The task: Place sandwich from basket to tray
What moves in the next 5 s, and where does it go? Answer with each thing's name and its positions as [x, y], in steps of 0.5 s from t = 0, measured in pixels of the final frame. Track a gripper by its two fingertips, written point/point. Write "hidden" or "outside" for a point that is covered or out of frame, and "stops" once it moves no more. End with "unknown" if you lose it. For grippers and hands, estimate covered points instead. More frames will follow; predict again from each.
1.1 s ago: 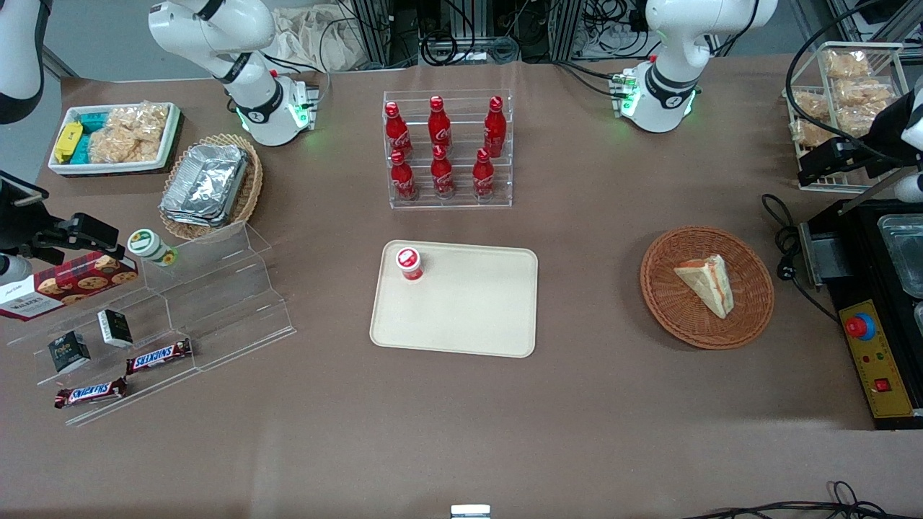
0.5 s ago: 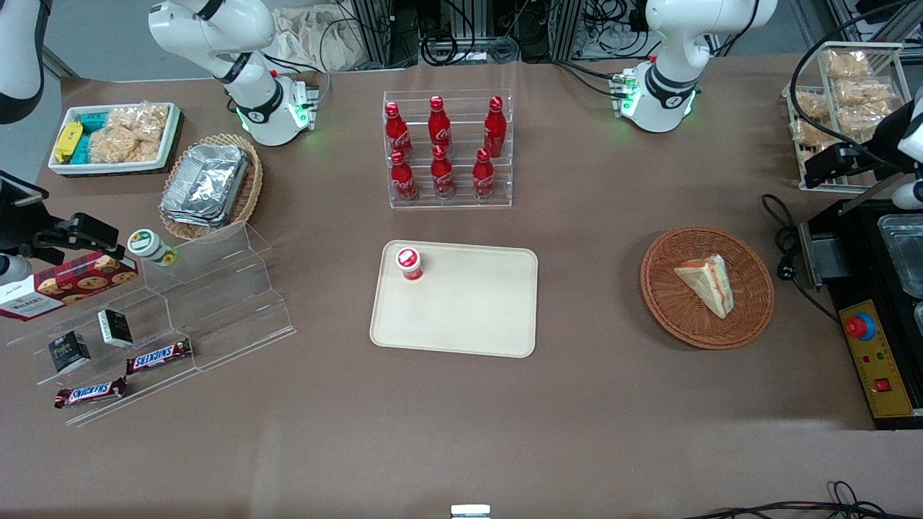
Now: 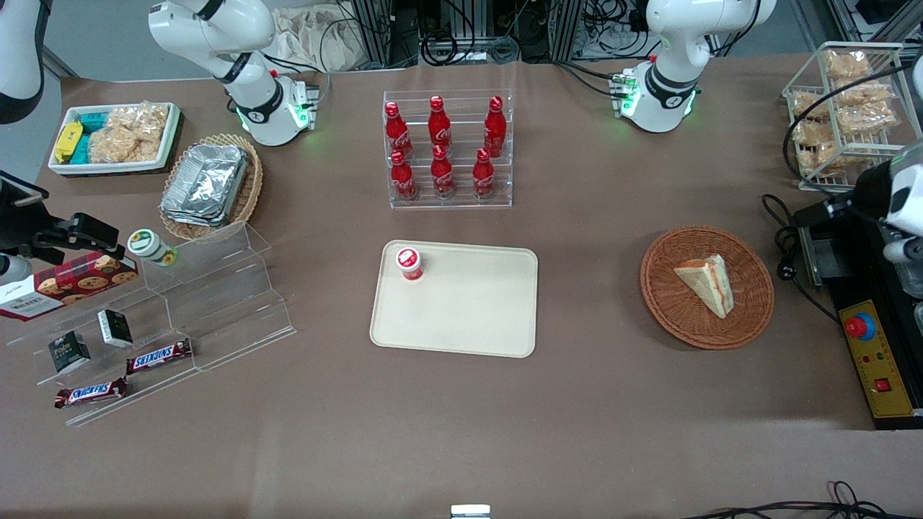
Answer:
triangular wrapped sandwich: [708, 283] [708, 283] [708, 283] [708, 283] [717, 241] [715, 193] [627, 179] hidden hidden [508, 307] [508, 307]
gripper: [799, 229]/[847, 212] [748, 268]/[781, 245] [711, 298]/[738, 275] [706, 298]/[723, 283] [721, 285]/[728, 280] [715, 205]/[727, 201] [569, 194]/[580, 191] [509, 273]/[519, 271] [507, 303]/[519, 300] [502, 324]/[539, 308] [589, 299]/[633, 273]

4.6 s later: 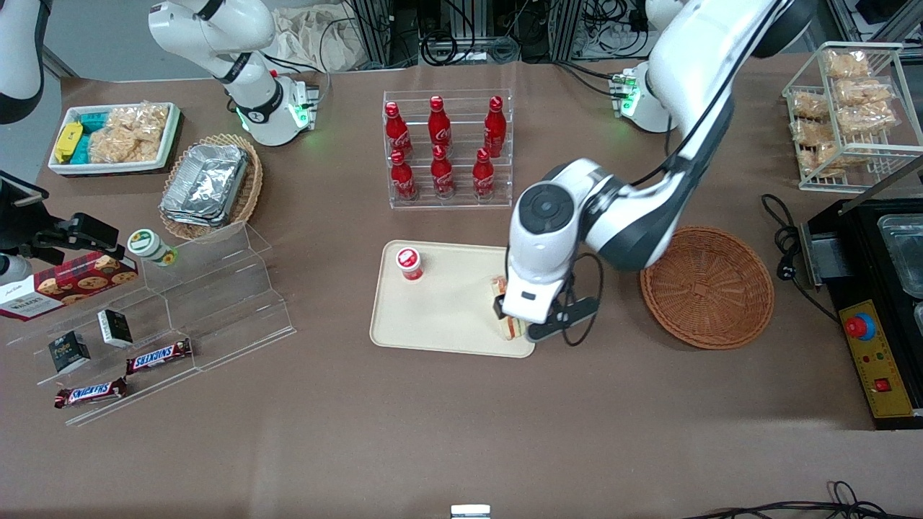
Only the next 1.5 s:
gripper: [516, 322]/[556, 302] [622, 294]/[667, 268] [740, 265]/[793, 249] [792, 225]/[850, 217]

